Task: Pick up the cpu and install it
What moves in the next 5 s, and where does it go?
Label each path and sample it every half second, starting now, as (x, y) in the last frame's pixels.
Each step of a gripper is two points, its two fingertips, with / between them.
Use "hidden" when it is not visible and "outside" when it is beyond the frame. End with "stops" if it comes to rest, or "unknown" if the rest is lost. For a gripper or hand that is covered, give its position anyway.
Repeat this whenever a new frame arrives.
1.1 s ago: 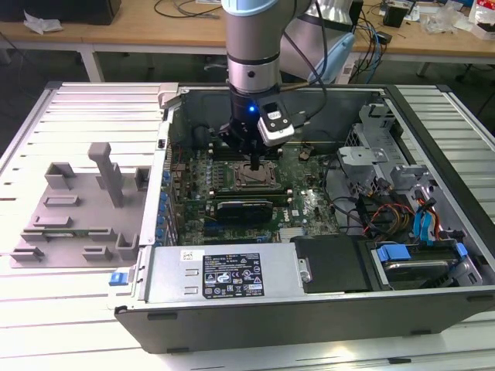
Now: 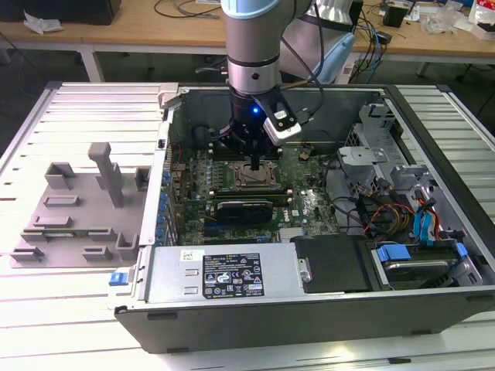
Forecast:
gripper: (256, 169)/(255, 169) (256, 169)/(255, 169) (256, 167)/(256, 167) (256, 165)/(255, 165) (254, 169)/(254, 169) (255, 174)/(255, 174) (256, 180)/(256, 180) (254, 182)/(254, 182) (253, 183)/(253, 183) (251, 185)/(251, 185) (249, 185)/(249, 185)

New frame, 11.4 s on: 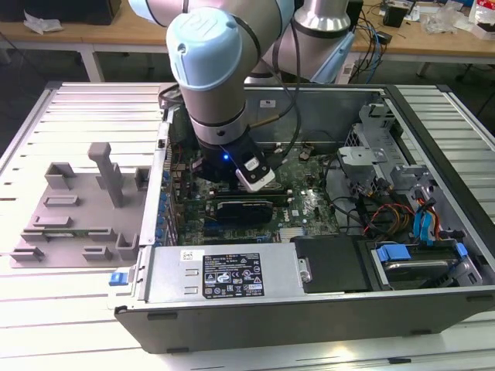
gripper: (235, 187)/(235, 188) (233, 188)/(233, 188) (233, 188)/(232, 188) (232, 187)/(232, 187) (232, 186)/(232, 186) (232, 175)/(232, 175) (241, 172)/(240, 172) (248, 173)/(248, 173) (257, 174)/(257, 174) (260, 173)/(260, 174) (256, 172)/(256, 172)

